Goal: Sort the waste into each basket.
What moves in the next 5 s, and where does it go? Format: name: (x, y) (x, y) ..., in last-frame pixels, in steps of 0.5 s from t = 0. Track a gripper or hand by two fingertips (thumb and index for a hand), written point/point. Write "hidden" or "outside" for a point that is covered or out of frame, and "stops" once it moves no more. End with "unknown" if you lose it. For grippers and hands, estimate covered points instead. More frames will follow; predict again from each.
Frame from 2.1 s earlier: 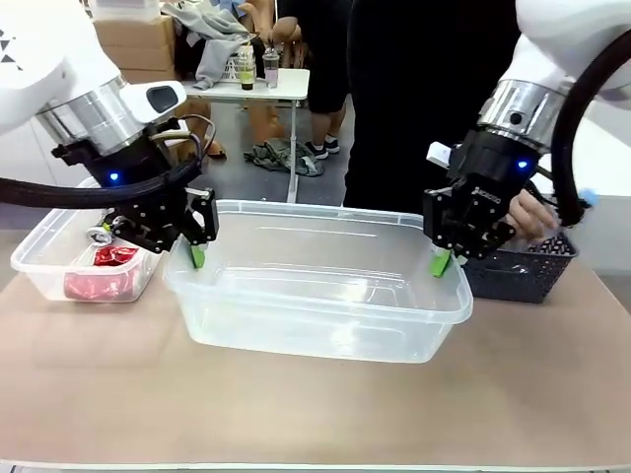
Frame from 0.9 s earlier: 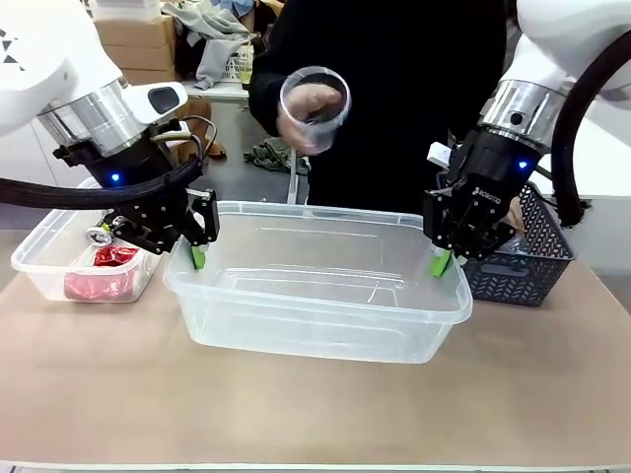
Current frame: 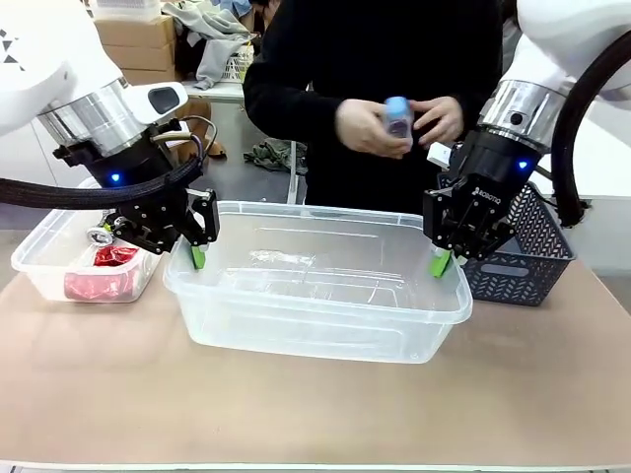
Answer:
large clear plastic bin: (317, 281) (317, 281) (317, 281) (317, 281) (317, 281) (317, 282) (317, 280) (314, 263) (308, 236) (302, 232) (304, 231)
clear plastic cup: (283, 275) (314, 280) (314, 282) (314, 283) (312, 283) (313, 284) (314, 283) (309, 268) (303, 241) (299, 235) (301, 234)
water bottle with blue cap: (397, 124) (297, 230) (292, 254) (283, 266) (272, 270) (271, 269) (271, 265) (271, 250) (266, 226) stops
tall clear plastic cup: hidden hidden (395, 102) (389, 159) (378, 254) (376, 272) (374, 270) (367, 256) (353, 229) (349, 223) (350, 222)
clear bottle with black neck ring: hidden hidden hidden hidden (317, 268) (317, 281) (316, 293) (313, 279) (306, 255) (301, 249) (303, 247)
hand on the left: (393, 110)/(409, 143) (321, 203)/(300, 222) (347, 116)/(341, 149) (344, 127)/(339, 157) (324, 202)/(307, 221) (288, 193)/(291, 218) (252, 167)/(273, 203) (235, 156)/(241, 206) (227, 160)/(233, 212) (229, 168)/(228, 214) (239, 172)/(230, 214)
hand on the right: (410, 103)/(414, 126) outside (406, 95)/(403, 141) (408, 110)/(405, 148) (411, 135)/(408, 160) (398, 137)/(386, 172) (388, 140)/(370, 187) (400, 159)/(395, 207) (390, 167)/(384, 215) (392, 178)/(383, 223) (394, 178)/(386, 225)
robot's left gripper: (204, 267)/(200, 268) (204, 267)/(200, 268) (204, 267)/(200, 268) (204, 267)/(200, 268) (204, 267)/(200, 268) (204, 267)/(200, 268) (206, 270)/(202, 271) (209, 257)/(205, 257) (214, 233)/(211, 234) (217, 226)/(213, 227) (217, 224)/(214, 225)
robot's right gripper: (437, 277)/(433, 276) (437, 277)/(433, 276) (437, 278)/(433, 276) (437, 278)/(433, 276) (437, 278)/(433, 276) (437, 278)/(433, 276) (437, 278)/(433, 276) (425, 260)/(422, 259) (402, 231)/(398, 230) (396, 225)/(393, 224) (399, 225)/(396, 224)

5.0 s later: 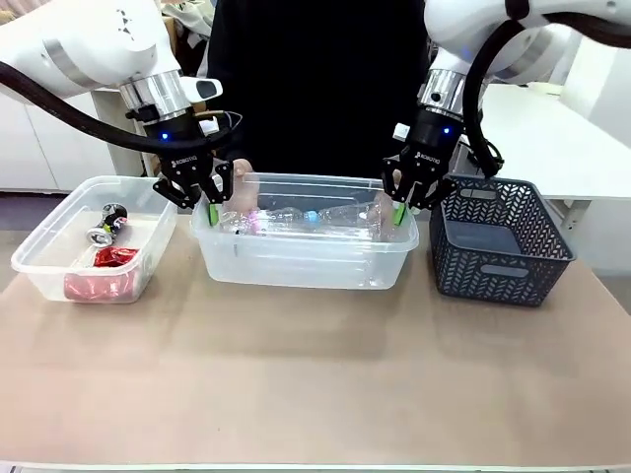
large clear plastic bin: (304, 231) (303, 230) (302, 230) (303, 232) (305, 232) (306, 232) (305, 206) (303, 175) (296, 156) (268, 186) (240, 216)
clear plastic cup: (301, 234) (300, 233) (300, 233) (301, 235) (302, 235) (303, 235) (302, 210) (300, 180) (294, 162) (269, 192) (245, 222)
water bottle with blue cap: (269, 222) (269, 221) (269, 221) (270, 224) (271, 224) (273, 224) (277, 198) (283, 165) (285, 145) (273, 175) (261, 205)
tall clear plastic cup: (350, 222) (349, 220) (349, 220) (350, 224) (351, 224) (353, 224) (351, 203) (349, 178) (340, 165) (302, 200) (265, 236)
clear bottle with black neck ring: (303, 247) (302, 245) (302, 245) (303, 248) (304, 248) (305, 247) (300, 221) (293, 187) (281, 166) (254, 192) (227, 218)
hand on the left: (239, 172)/(230, 214) (238, 171)/(228, 214) (239, 173)/(229, 214) (239, 177)/(231, 216) (240, 177)/(232, 217) (242, 176)/(233, 217) (240, 152)/(229, 190) (236, 121)/(223, 157) (233, 97)/(219, 131) outside outside
hand on the right: (394, 178)/(386, 225) (393, 177)/(385, 224) (388, 179)/(386, 224) (389, 183)/(388, 227) (391, 182)/(389, 227) (392, 181)/(390, 227) (393, 166)/(386, 214) (394, 148)/(381, 197) (396, 139)/(379, 187) (399, 166)/(390, 200) (401, 194)/(400, 214)
robot's left gripper: (217, 224)/(214, 225) (229, 219)/(200, 226) (229, 193)/(183, 203) (208, 197)/(157, 210) (211, 205)/(163, 218) (210, 204)/(162, 217) (210, 143)/(184, 179) (51, 97)/(76, 174) (53, 106)/(73, 181) stops
robot's right gripper: (399, 225)/(396, 224) (412, 227)/(384, 218) (418, 189)/(383, 170) (458, 184)/(421, 155) (465, 196)/(428, 166) (466, 191)/(428, 162) (527, 169)/(511, 107) outside outside outside outside

